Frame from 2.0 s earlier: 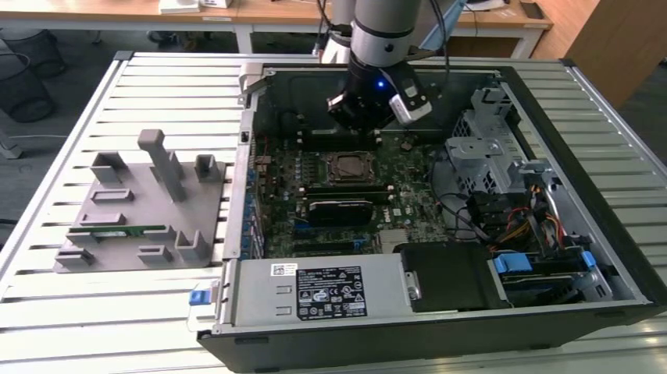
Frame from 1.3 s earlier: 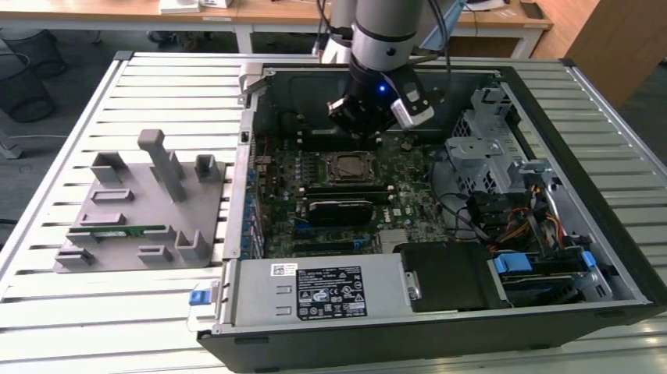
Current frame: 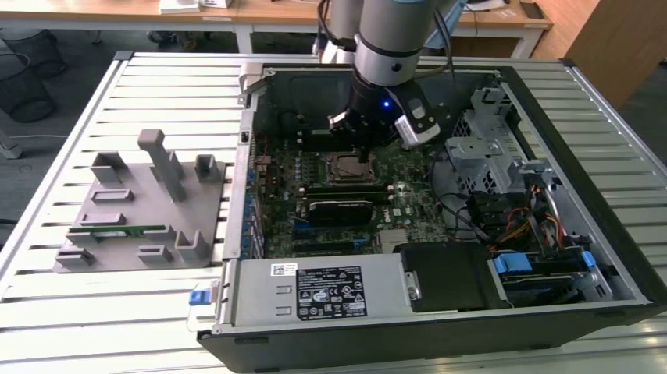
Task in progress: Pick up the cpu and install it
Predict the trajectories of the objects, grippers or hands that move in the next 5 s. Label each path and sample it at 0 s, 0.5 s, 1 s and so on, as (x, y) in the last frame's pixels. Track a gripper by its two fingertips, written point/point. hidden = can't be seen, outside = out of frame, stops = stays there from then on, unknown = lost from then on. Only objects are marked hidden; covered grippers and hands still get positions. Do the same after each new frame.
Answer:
gripper: (361, 162)/(361, 162) (362, 168)/(362, 168) (361, 171)/(361, 171) (357, 173)/(357, 173) (352, 175)/(352, 175) (346, 176)/(345, 176) (345, 179)/(344, 179) (344, 182)/(344, 182) stops

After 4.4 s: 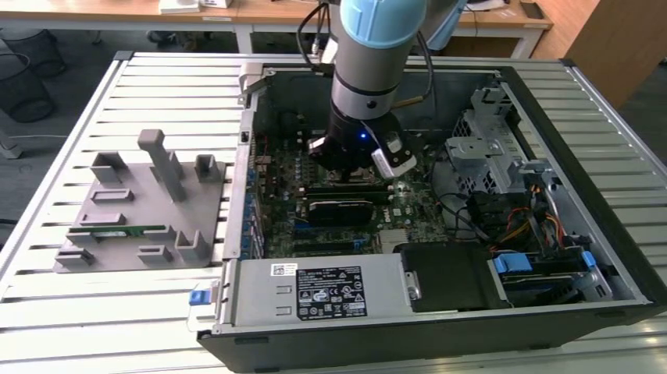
gripper: (343, 181)/(342, 181) (343, 184)/(342, 184) (339, 186)/(339, 186) (334, 186)/(334, 186) (331, 186)/(331, 186) stops

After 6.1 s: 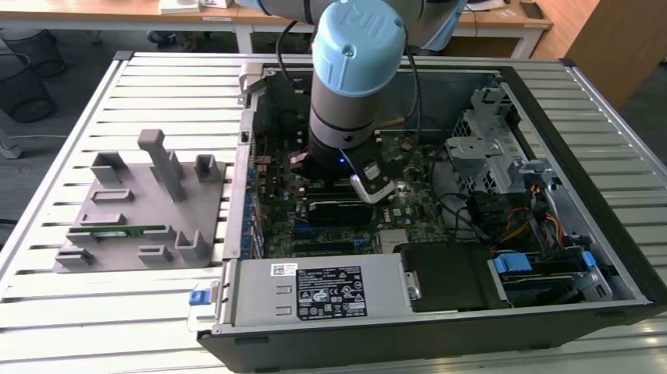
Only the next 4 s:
gripper: (327, 186)/(327, 186) (326, 186)/(326, 186) (325, 185)/(325, 185) (325, 185)/(325, 185) (325, 184)/(324, 184) (325, 181)/(325, 181) (325, 177)/(325, 177) (325, 171)/(325, 171) (325, 165)/(325, 165)

